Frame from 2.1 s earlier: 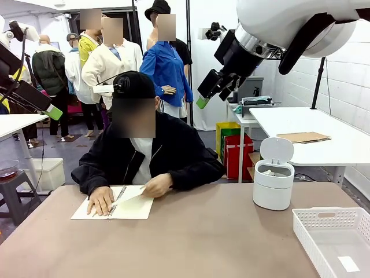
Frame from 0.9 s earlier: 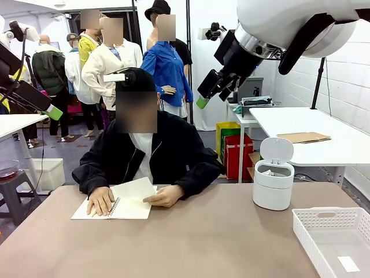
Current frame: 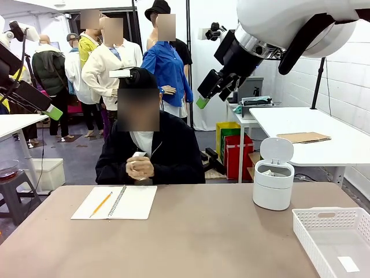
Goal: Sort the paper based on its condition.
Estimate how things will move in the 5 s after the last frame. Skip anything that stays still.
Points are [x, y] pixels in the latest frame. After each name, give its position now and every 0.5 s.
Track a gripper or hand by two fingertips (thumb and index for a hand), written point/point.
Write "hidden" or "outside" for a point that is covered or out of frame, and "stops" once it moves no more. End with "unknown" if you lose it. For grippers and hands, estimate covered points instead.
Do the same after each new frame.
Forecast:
white paper sheet: [139, 162] [133, 163] [142, 164] [170, 172] [211, 205] [213, 216] [214, 223] stops
white paper sheet: [135, 202] [135, 202] [135, 202] [135, 202] [135, 202] [135, 202] [135, 202] [131, 202] [119, 199] stops
spiral notebook: [116, 202] [116, 202] [116, 202] [116, 202] [116, 202] [116, 202] [116, 202] [113, 203] [99, 205] stops
orange pencil: [101, 204] [101, 204] [101, 204] [101, 204] [101, 204] [101, 204] [101, 204] [102, 197] [111, 174] [120, 188] [121, 189]
hand on the left: [134, 162]/[143, 175] [130, 164]/[137, 173] [135, 162]/[146, 169] [133, 159]/[152, 173] [124, 161]/[139, 167] [114, 163]/[122, 170] [108, 175]/[108, 183] [109, 193]/[102, 202] [120, 177]/[117, 185] [126, 191]/[128, 199] [128, 191]/[131, 199]
hand on the right: [136, 158]/[128, 161] [136, 161]/[129, 154] [142, 159]/[134, 154] [161, 162]/[165, 169] [193, 207]/[202, 217] [172, 197]/[177, 205] [156, 192]/[156, 200] [150, 191]/[144, 201] [138, 183]/[133, 194] [138, 188]/[131, 199] [138, 188]/[132, 199]
robot's right gripper: [221, 100]/[200, 106] [221, 100]/[200, 106] [221, 100]/[200, 106] [221, 100]/[200, 106] [221, 100]/[200, 106] [221, 100]/[200, 106] [221, 100]/[200, 106] [221, 100]/[200, 106] [228, 131]/[206, 135] [230, 163]/[208, 168] [226, 193]/[209, 202]

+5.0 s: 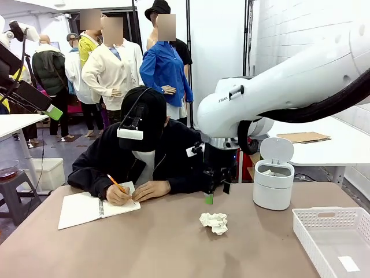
white paper sheet: [214, 223] [214, 223] [214, 223] [214, 223] [214, 223] [213, 222] [213, 222] [213, 222] [213, 222] [221, 207] [241, 167]
orange pencil: [121, 189] [122, 189] [121, 189] [121, 189] [120, 189] [119, 189] [119, 189] [114, 190] stops
hand on the left: [128, 191]/[131, 199] [129, 191]/[131, 199] [128, 191]/[131, 199] [128, 191]/[130, 199] [127, 191]/[129, 199] [126, 191]/[128, 199] [126, 191]/[128, 199] [121, 191]/[124, 200] stops
robot's right gripper: [226, 193]/[209, 202] [226, 198]/[211, 209] [223, 206]/[211, 217] [219, 212]/[209, 223] [218, 219]/[209, 232] [218, 220]/[209, 232] [218, 221]/[210, 232] [217, 221]/[209, 231] [215, 225]/[210, 230] [218, 212]/[212, 217] [241, 163]/[235, 169]

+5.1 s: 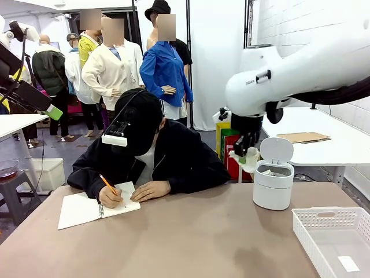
white paper sheet: [245, 159] [262, 157] [274, 157] [277, 161] [276, 170] stops
white paper sheet: [119, 199] [119, 199] [119, 199] [119, 199] [119, 199] [120, 199] [123, 199] [133, 202] [135, 200] [134, 197] [129, 190]
spiral notebook: [99, 205] [99, 205] [99, 205] [99, 205] [99, 205] [100, 204] [103, 202] [115, 202] [119, 201] stops
orange pencil: [113, 191] [112, 190] [109, 190] [106, 190] [108, 191] [105, 193] [100, 197] [101, 204] stops
hand on the left: [120, 192]/[122, 200] [120, 192]/[122, 200] [117, 192]/[119, 200] [112, 192]/[115, 200] [114, 193]/[117, 201] [111, 195]/[110, 204] [101, 200]/[93, 212] [101, 206]/[92, 212] [107, 206]/[100, 213] [113, 204]/[108, 213] [115, 199]/[109, 212]
hand on the right: [138, 188]/[131, 199] [138, 188]/[131, 199] [138, 188]/[131, 199] [138, 188]/[131, 199] [138, 188]/[131, 199] [139, 188]/[132, 199] [142, 187]/[134, 198] [123, 203]/[119, 216] [119, 197]/[116, 207] [123, 189]/[121, 196] [136, 186]/[133, 193]
robot's right gripper: [247, 158]/[241, 163] [260, 154]/[255, 160] [276, 153]/[270, 160] [279, 153]/[272, 162] [282, 149]/[269, 165] [268, 152]/[254, 166] [246, 162]/[231, 172] [252, 159]/[237, 170] [249, 159]/[234, 169] [225, 138]/[206, 145] [214, 106]/[195, 112]

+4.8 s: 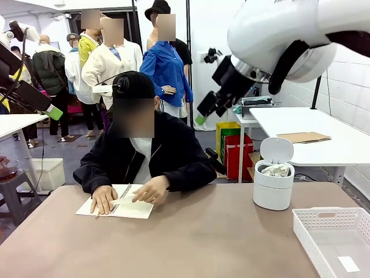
white paper sheet: [132, 197] [125, 178] [128, 165] [134, 154] [139, 156] [134, 155] [136, 157] [150, 157] [187, 194] [209, 215] [210, 214]
hand on the left: [114, 199]/[108, 213] [116, 199]/[112, 210] [117, 199]/[112, 210] [119, 194]/[116, 206] [132, 170]/[134, 183] [128, 148]/[134, 160] [132, 156]/[140, 162] [136, 155]/[158, 176] [121, 157]/[139, 171] [110, 177]/[114, 185] [105, 204]/[95, 210]
hand on the right: [134, 193]/[132, 201] [139, 175]/[134, 181] [143, 168]/[138, 174] [147, 160]/[142, 165] [145, 159]/[140, 163] [136, 155]/[127, 163] [142, 158]/[136, 149] [147, 153]/[145, 158] [174, 194]/[179, 200] [176, 208]/[181, 215] [155, 191]/[154, 199]
robot's right gripper: [218, 118]/[199, 125] [210, 91]/[190, 97] [209, 86]/[190, 91] stops

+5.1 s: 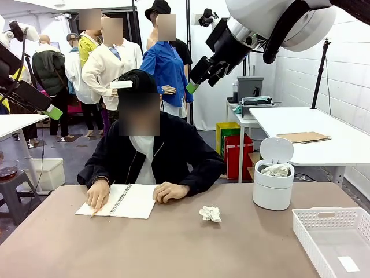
spiral notebook: [120, 201] [109, 203] [102, 203] stops
orange pencil: [100, 205] [100, 158] [121, 185] [123, 186] [124, 187] [125, 187] [124, 187] [123, 187] [123, 187] [122, 187] [113, 187]
hand on the left: [104, 203]/[97, 209] [104, 151]/[107, 159] [124, 185]/[130, 193] [127, 186]/[132, 194] [130, 188]/[133, 195] [131, 188]/[134, 196] [130, 188]/[133, 196] [130, 188]/[132, 196] [129, 188]/[131, 196] [128, 188]/[130, 196] [120, 186]/[124, 196]
hand on the right: [156, 191]/[154, 199] [144, 188]/[142, 197] [137, 185]/[132, 195] [137, 185]/[133, 194] [138, 185]/[133, 194] [138, 185]/[134, 194] [138, 185]/[133, 194] [138, 185]/[133, 194] [138, 185]/[132, 195] [138, 185]/[132, 195] [137, 186]/[130, 196]
robot's right gripper: [209, 86]/[189, 91] [209, 86]/[189, 91] [216, 134]/[198, 140] [222, 174]/[204, 181] [220, 192]/[203, 201] [219, 191]/[202, 200] [218, 196]/[203, 207] [219, 203]/[206, 216] [219, 210]/[208, 223] [219, 211]/[207, 223] [216, 213]/[209, 220]

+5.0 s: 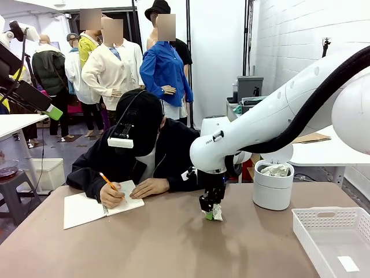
white paper sheet: [213, 212] [227, 193] [243, 171] [267, 167] [273, 165] [273, 163] [275, 169] stops
robot's right gripper: [216, 213]/[209, 220] [226, 196]/[224, 198] [243, 172]/[240, 174] [266, 166]/[263, 168] [273, 165]/[270, 167] [277, 162]/[266, 169] [280, 156]/[260, 169] [268, 153]/[247, 165] [262, 155]/[241, 166] [264, 155]/[243, 166] [262, 153]/[240, 163]

